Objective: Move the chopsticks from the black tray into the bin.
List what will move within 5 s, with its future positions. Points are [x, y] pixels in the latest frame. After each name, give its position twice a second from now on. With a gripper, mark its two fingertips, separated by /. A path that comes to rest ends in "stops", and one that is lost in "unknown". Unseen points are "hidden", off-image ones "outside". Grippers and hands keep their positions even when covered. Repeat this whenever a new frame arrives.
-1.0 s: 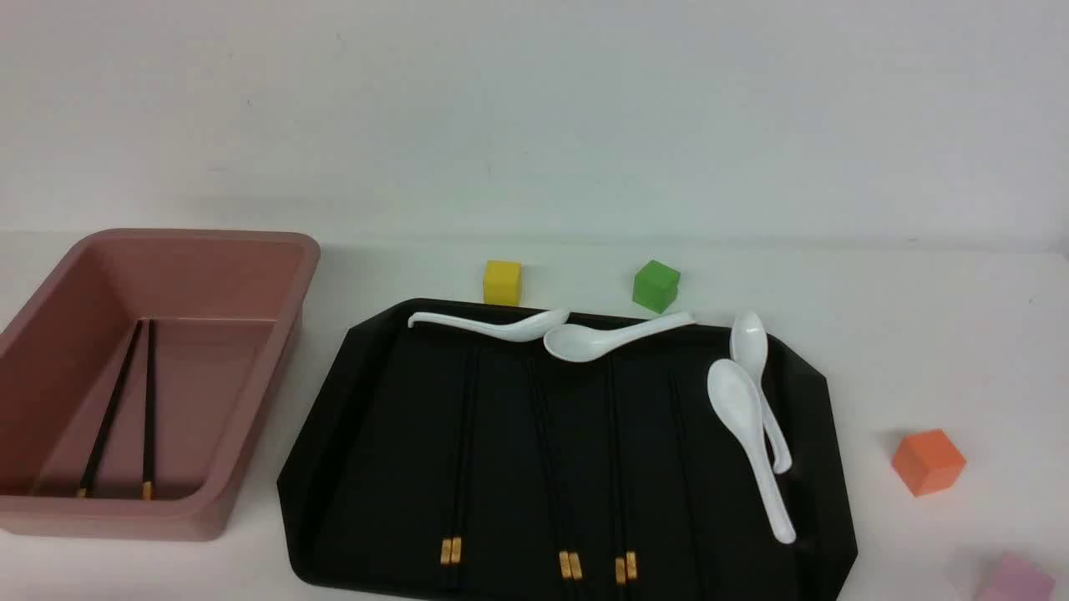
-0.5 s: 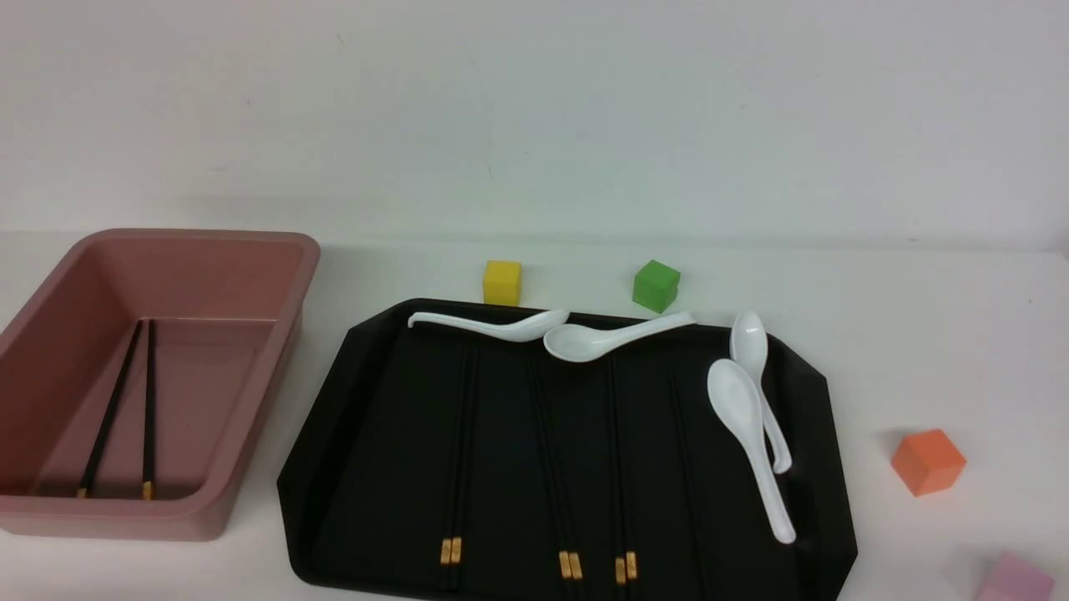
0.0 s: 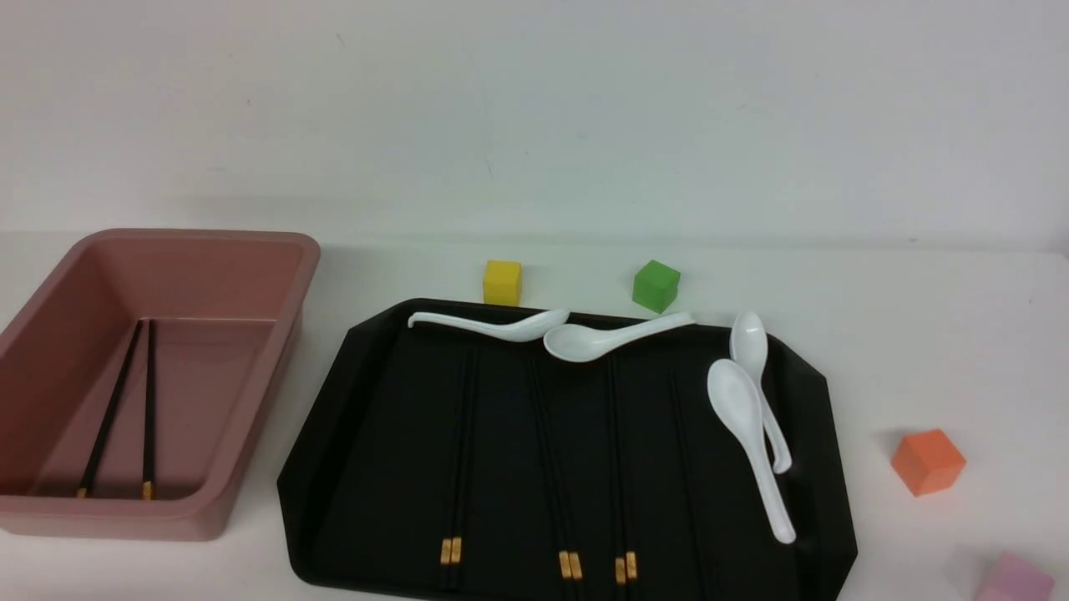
black chopstick pair with gold bands: [461, 464] [461, 464] [461, 464] [461, 464] [461, 464] [461, 464] [461, 464] [461, 464] [462, 466] [372, 427] [221, 359]
robot's left gripper: outside outside outside outside [254, 534]/[266, 529] [398, 537]/[443, 540] [417, 510]/[461, 509] [428, 504]/[471, 500] [452, 518]/[468, 517] [396, 386]/[415, 382] [157, 351]/[176, 345]

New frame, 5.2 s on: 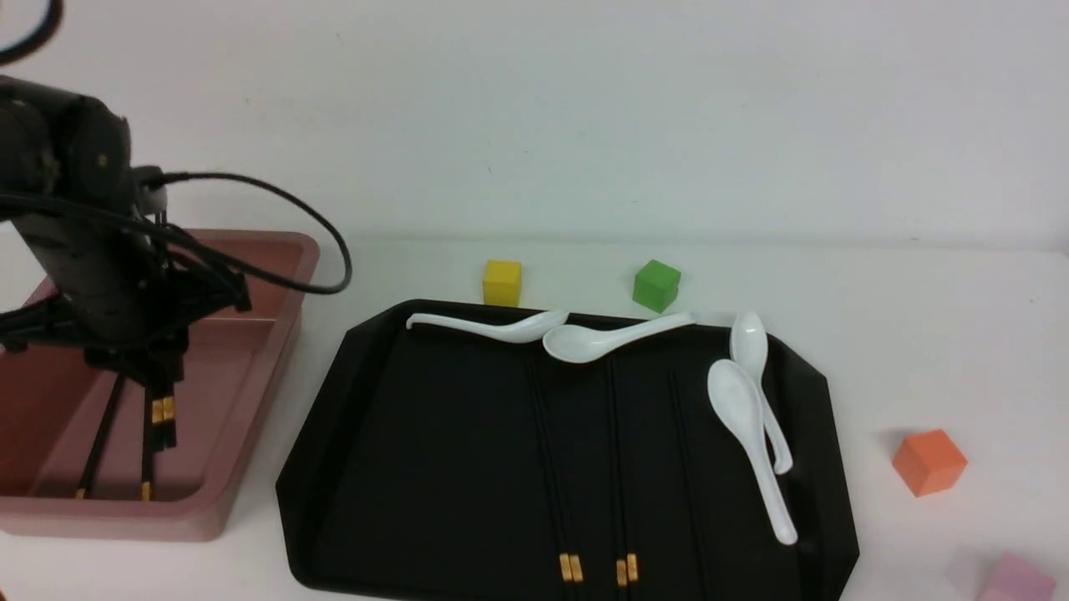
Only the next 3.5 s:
black chopstick pair with gold bands: [160, 332] [201, 408] stops
robot's left gripper: [156, 373]/[175, 369] [140, 376]/[169, 370] [87, 483]/[87, 483] outside outside outside stops

